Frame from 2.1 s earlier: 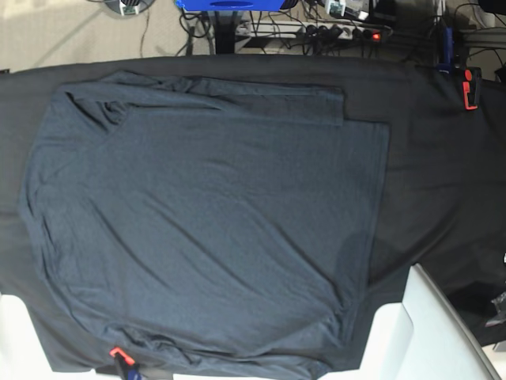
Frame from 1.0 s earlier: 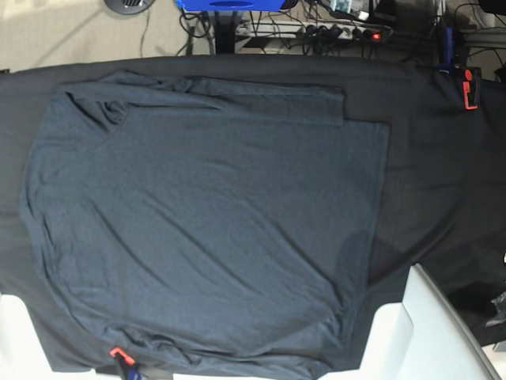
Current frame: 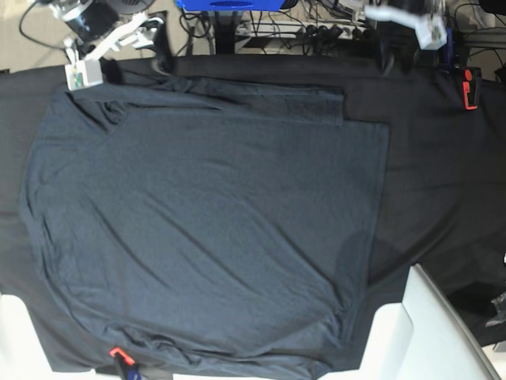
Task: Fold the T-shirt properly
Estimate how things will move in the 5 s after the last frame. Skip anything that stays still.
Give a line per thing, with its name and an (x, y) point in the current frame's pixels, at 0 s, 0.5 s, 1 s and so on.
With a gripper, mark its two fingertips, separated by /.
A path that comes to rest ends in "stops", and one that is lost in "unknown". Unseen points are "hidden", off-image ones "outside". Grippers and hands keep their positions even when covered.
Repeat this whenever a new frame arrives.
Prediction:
dark blue long-sleeved T-shirt: (202, 219) (202, 219) (202, 219) (202, 219) (202, 219) (202, 219) (201, 223) (200, 230) (201, 235) stops
robot's left gripper: (406, 75)/(386, 76) (367, 101)/(350, 105) (336, 105)/(319, 109) (327, 103)/(326, 103) (329, 108)/(328, 109) (331, 112)/(330, 112) (335, 149)/(334, 149) (332, 208)/(331, 208) (307, 237)/(306, 237) (284, 275)/(283, 275) (280, 287)/(279, 287)
robot's right gripper: (169, 77)/(125, 86) (155, 86)/(115, 95) (121, 104)/(83, 107) (61, 120)/(34, 105) (62, 110)/(38, 92) (64, 105)/(61, 103) (60, 114)/(60, 113) (52, 143)/(51, 143) (49, 162)/(48, 162) (45, 167)/(45, 166) (44, 168)/(44, 168)

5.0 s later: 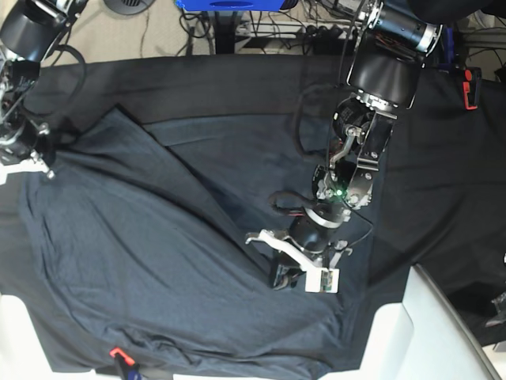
robot's left gripper: (280, 287)/(279, 287) (295, 282)/(292, 282) (390, 252)/(358, 253) (379, 138)/(354, 143) (382, 119)/(359, 128) (405, 113)/(386, 126) (394, 130)/(375, 144) (374, 147)/(373, 148) (381, 149)/(380, 149) (391, 147)/(390, 147) (390, 117)/(389, 118)
robot's right gripper: (44, 168)/(44, 168) (43, 189)/(30, 171) (32, 156)/(15, 143) (55, 137)/(43, 122) (52, 153)/(45, 141) (51, 142)/(51, 142) (52, 140)/(52, 140) (52, 139)/(52, 138) (45, 137)/(44, 136) (36, 138)/(36, 137) (39, 113)/(38, 113)

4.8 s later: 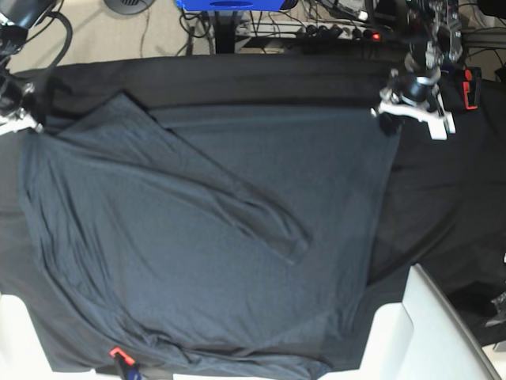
dark blue long-sleeved T-shirt: (202, 230) (203, 232) (204, 235) (204, 238) (206, 242) (208, 247) stops
robot's left gripper: (392, 130)/(391, 131) (389, 113)/(388, 113) (380, 168)/(380, 168) (379, 183)/(378, 184) (377, 188)/(377, 189) (362, 206)/(361, 206) (361, 214)/(361, 214) (362, 220)/(361, 221) (367, 219)/(366, 219) (400, 207)/(376, 238) (428, 153)/(400, 174)
robot's right gripper: (37, 130)/(36, 129) (30, 110)/(29, 109) (48, 162)/(47, 161) (37, 176)/(36, 175) (36, 175)/(35, 174) (43, 192)/(42, 191) (39, 192)/(39, 191) (38, 194)/(38, 194) (41, 200)/(40, 200) (27, 241)/(13, 225) (16, 158)/(13, 139)

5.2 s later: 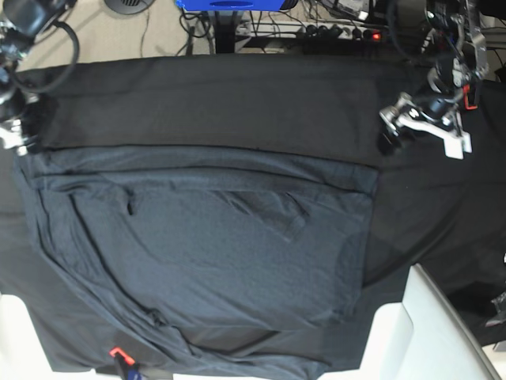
dark blue long-sleeved T-shirt: (206, 248) (206, 248) (206, 248) (206, 248) (206, 248) (206, 248) (205, 245) (204, 238) (205, 223) (206, 205) (207, 188)
robot's left gripper: (418, 138)/(389, 154) (410, 127)/(381, 143) (409, 137)/(382, 155) (396, 160)/(372, 184) (382, 174)/(362, 197) (373, 176)/(366, 184) (372, 177)/(371, 177) (382, 165)/(382, 166) (398, 152)/(397, 152) (398, 126)/(397, 127) (397, 101)/(396, 101)
robot's right gripper: (30, 154)/(28, 136) (21, 168)/(22, 150) (25, 156)/(25, 155) (27, 156)/(27, 155) (27, 156)/(27, 155) (27, 156)/(27, 155) (26, 155)/(26, 155) (9, 153)/(9, 152) (5, 151)/(5, 150) (10, 119)/(10, 118) (3, 115)/(3, 114)

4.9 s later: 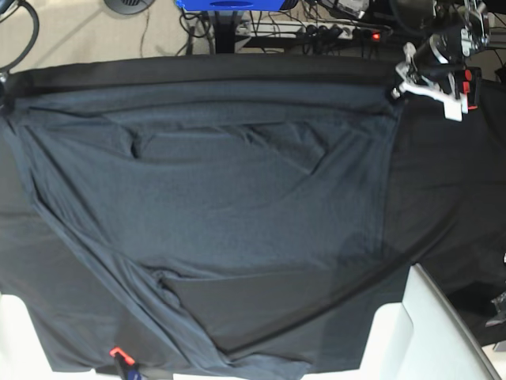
dark blue long-sleeved T-shirt: (207, 189) (209, 180) (209, 178) (210, 177) (210, 177) (210, 177) (208, 177) (208, 175) stops
robot's left gripper: (397, 101)/(396, 102) (409, 102)/(408, 103) (404, 94)/(403, 95) (424, 91)/(397, 110) (500, 130)/(473, 155) (473, 152)/(441, 171) (473, 152)/(441, 171) (472, 152)/(440, 172) (472, 152)/(440, 171) (473, 152)/(441, 172) (471, 142)/(441, 162)
robot's right gripper: (3, 115)/(3, 114) (6, 102)/(5, 101) (14, 96)/(14, 95) (15, 105)/(10, 86) outside (52, 204)/(29, 198) (39, 200)/(38, 200) (35, 170)/(33, 170) (48, 182)/(22, 180) (86, 219)/(61, 216) (88, 218)/(63, 214)

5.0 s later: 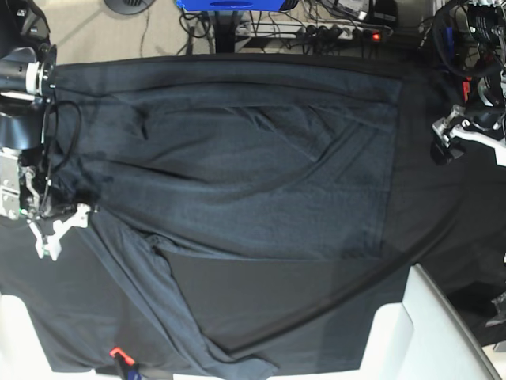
robot's left gripper: (471, 142)/(441, 162) (471, 150)/(442, 172) (442, 196)/(407, 212) (437, 215)/(401, 231) (403, 225)/(367, 238) (377, 215)/(374, 216) (392, 195)/(391, 196) (400, 179)/(380, 185) (427, 202)/(403, 216) (403, 209)/(383, 222) (395, 215)/(394, 216)
robot's right gripper: (88, 218)/(63, 214) (74, 215)/(64, 214) (66, 217)/(65, 216) (61, 235)/(60, 235) (61, 231)/(60, 231) (61, 231)/(60, 231) (61, 231)/(60, 231) (61, 231)/(60, 230) (62, 227)/(61, 227) stops

